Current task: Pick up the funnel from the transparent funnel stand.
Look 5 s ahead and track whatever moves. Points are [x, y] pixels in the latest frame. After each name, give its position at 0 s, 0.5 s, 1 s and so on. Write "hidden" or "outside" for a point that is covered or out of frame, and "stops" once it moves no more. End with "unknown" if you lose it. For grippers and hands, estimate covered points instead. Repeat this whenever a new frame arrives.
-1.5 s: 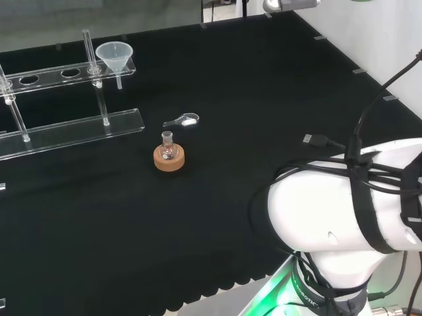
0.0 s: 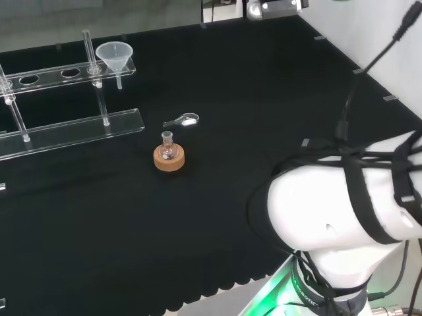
robot's hand: outside outside outside outside [112, 14] [91, 27] [92, 34] [95, 39] [96, 41] [96, 46] [104, 53]

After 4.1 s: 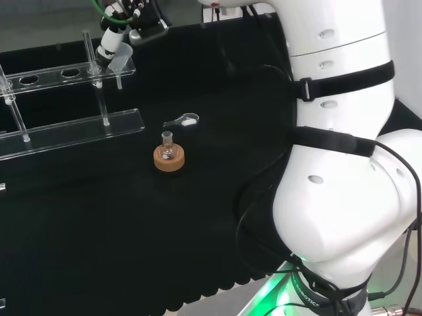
robot's hand: [95, 42] [96, 46] [104, 56] [95, 40] [100, 54] [100, 41] [107, 48] [106, 47] [102, 48] [109, 59] [114, 61]

